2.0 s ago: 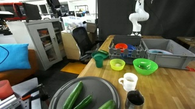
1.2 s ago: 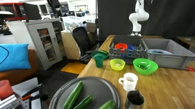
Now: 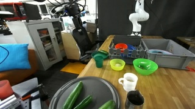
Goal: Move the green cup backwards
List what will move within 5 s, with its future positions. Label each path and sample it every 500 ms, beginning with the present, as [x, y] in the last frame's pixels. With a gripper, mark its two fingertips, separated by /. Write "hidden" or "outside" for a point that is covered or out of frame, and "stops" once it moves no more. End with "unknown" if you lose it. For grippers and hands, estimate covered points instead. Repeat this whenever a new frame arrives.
green cup: [99, 61] [99, 61] [99, 61] [99, 61] [99, 61] [99, 61] [100, 61] [102, 61] [100, 57] [105, 51] [112, 52]
gripper: [83, 34]/[83, 30] [82, 33]/[83, 30] [88, 42]/[87, 38] [92, 48]/[91, 43] [96, 53]/[94, 48] [100, 58]/[98, 53] [101, 58]/[100, 55] [102, 57]/[101, 57] [100, 53]/[100, 53] [105, 46]/[105, 46] [114, 47]/[115, 46]

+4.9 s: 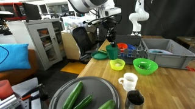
green cup: [112, 52] [112, 52] [114, 55] [121, 60] [125, 65] [126, 69] stops
gripper: [114, 47]/[114, 46] [114, 47]/[114, 46] [116, 50]/[117, 49] [125, 56]/[125, 55] [129, 62]/[130, 62] [130, 67]/[131, 67] [129, 67]/[130, 67] [129, 64]/[135, 62] [128, 57]/[137, 55] [124, 55]/[131, 52] [121, 55]/[127, 52]

